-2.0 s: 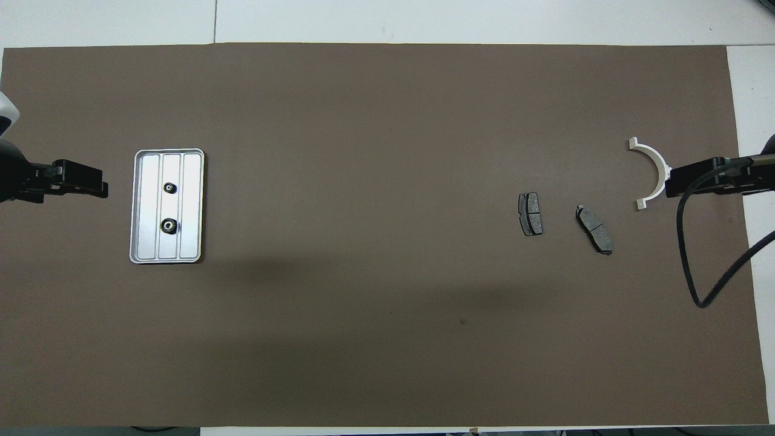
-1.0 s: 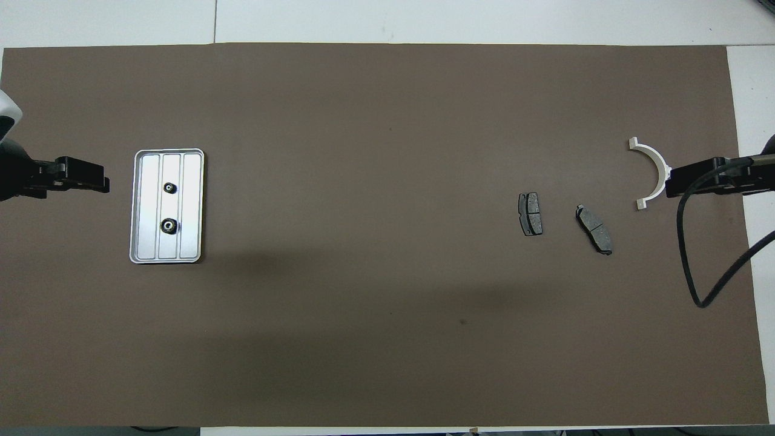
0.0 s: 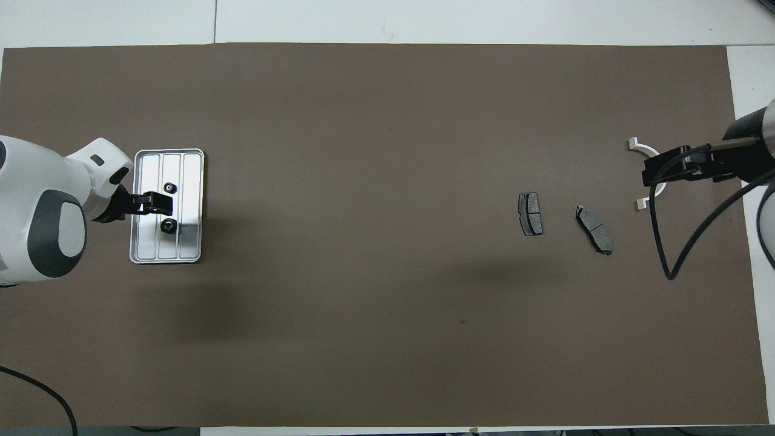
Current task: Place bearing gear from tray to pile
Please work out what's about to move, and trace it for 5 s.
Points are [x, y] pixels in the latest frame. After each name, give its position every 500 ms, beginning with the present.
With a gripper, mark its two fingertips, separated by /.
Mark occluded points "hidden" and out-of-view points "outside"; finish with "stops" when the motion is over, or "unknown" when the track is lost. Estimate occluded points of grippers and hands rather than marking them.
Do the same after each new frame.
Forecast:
larger black bearing gear: [168, 225] [168, 225] [168, 225] [168, 225] [172, 223] [237, 185] [338, 199] [349, 207] [352, 213] stops
robot's left gripper: [166, 208]/[122, 213] [177, 213]/[142, 217] [181, 218]/[147, 222] [180, 220]/[154, 223] [177, 216]/[161, 219] [243, 177]/[228, 183] [348, 192]/[334, 199] [356, 197]/[342, 203] [358, 206]/[344, 212] [356, 198]/[329, 210] [306, 176]/[266, 192]
robot's right gripper: [713, 174]/[648, 178] [678, 154]/[619, 166] [640, 143]/[585, 157] [615, 143]/[565, 156] [604, 145]/[555, 157] [593, 147]/[543, 158] [590, 146]/[541, 156] [567, 155]/[518, 159] [562, 157]/[513, 159] [544, 161]/[496, 158] [497, 167]/[452, 157]

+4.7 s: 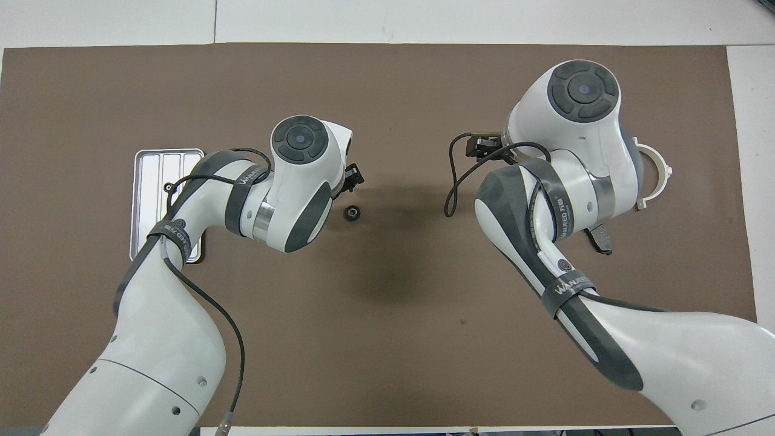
smaller black bearing gear: [170, 188] [170, 188] [170, 188] [170, 188] [170, 188] [170, 188] [170, 188] [170, 188] [193, 182] [241, 170] hidden
robot's left gripper: [347, 187]/[310, 205] [247, 166]/[204, 180] [183, 167]/[143, 173] [182, 174]/[154, 178] [177, 181]/[151, 184] [180, 185]/[158, 188] [179, 185]/[157, 188] [177, 185]/[163, 187] [173, 183]/[162, 184] [268, 169]/[258, 173] [364, 187]/[354, 192]
robot's right gripper: [529, 161]/[482, 156] [465, 176]/[421, 162] [414, 194]/[373, 176] [385, 216]/[346, 200] [376, 222]/[338, 207] [370, 221]/[339, 209] [363, 215]/[345, 207] [366, 209]/[352, 203] [439, 157]/[424, 154] [500, 137]/[484, 137] [543, 134]/[527, 135]

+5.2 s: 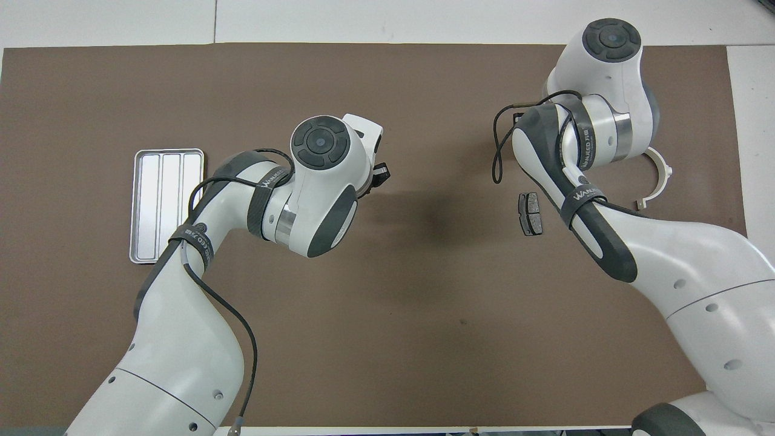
robot's left gripper: [364, 187]/[355, 192] [364, 195]/[355, 199] [365, 197]/[356, 201] [365, 200]/[355, 203] [371, 197]/[348, 205] [317, 162]/[275, 180] [183, 143]/[136, 157] [129, 155]/[73, 166] [118, 158]/[60, 166] stops
robot's right gripper: [546, 136]/[530, 137] [553, 138]/[537, 138] [554, 138]/[538, 138] [557, 139]/[534, 138] [559, 149]/[517, 148] [516, 162]/[473, 155] [427, 192]/[387, 175] [387, 207]/[348, 189] [377, 209]/[342, 194] [379, 208]/[348, 195] [371, 203]/[355, 196]

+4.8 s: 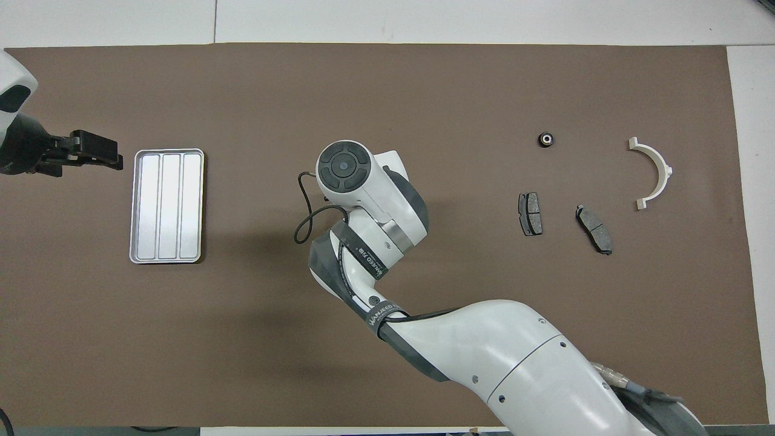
robot's left gripper: [115, 161]/[57, 168] [116, 162]/[58, 167] [114, 163]/[56, 168] [116, 169]/[58, 173] [116, 169]/[59, 173] [112, 174]/[54, 179] [116, 183]/[59, 188] [119, 192]/[62, 197] stops
robot's right gripper: [375, 206]/[351, 196] [369, 202]/[359, 198] [426, 162]/[416, 160] [528, 128]/[517, 128] [575, 137]/[564, 138] [590, 138]/[579, 138] [592, 137]/[582, 138] [606, 133]/[573, 135] [657, 115]/[600, 119] [736, 132]/[663, 137] [728, 170]/[658, 174]

